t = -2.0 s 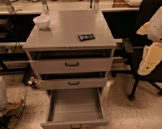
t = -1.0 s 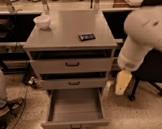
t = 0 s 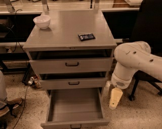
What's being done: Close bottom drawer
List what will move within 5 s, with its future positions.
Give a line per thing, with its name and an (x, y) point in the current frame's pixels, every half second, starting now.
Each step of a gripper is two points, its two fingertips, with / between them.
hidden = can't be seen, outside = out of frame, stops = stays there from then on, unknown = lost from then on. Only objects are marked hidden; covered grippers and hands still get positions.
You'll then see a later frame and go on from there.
gripper with yellow fingers: (112, 108)/(114, 101) (105, 119)/(107, 113) (97, 126)/(99, 122) (92, 128)/(94, 126) (92, 128)/(94, 126) (97, 128)/(98, 123) (99, 127)/(100, 122) (100, 128)/(101, 124) (102, 128)/(102, 126) (100, 128)/(101, 126) (97, 128)/(99, 125)

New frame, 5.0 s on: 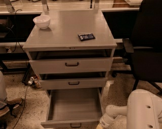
gray drawer with black handle: (75, 107) (75, 105) (75, 105) (75, 104) (75, 102) (75, 100) (75, 98) (75, 98) (75, 97) (75, 95) (75, 93)
gripper with yellow fingers: (97, 128)/(99, 125) (96, 128)/(97, 123) (96, 127)/(97, 122) (94, 125)/(95, 120) (92, 123)/(94, 118) (90, 120)/(92, 115) (86, 116)/(88, 111) (86, 114)/(88, 109) (85, 111)/(88, 107) (84, 108)/(87, 104) (83, 105)/(86, 101)

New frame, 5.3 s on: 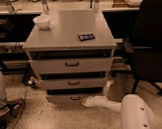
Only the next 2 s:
gripper with yellow fingers: (82, 103)/(85, 99) (84, 101)/(86, 97) (87, 99)/(89, 95) (87, 99)/(89, 95) (87, 98)/(89, 94)

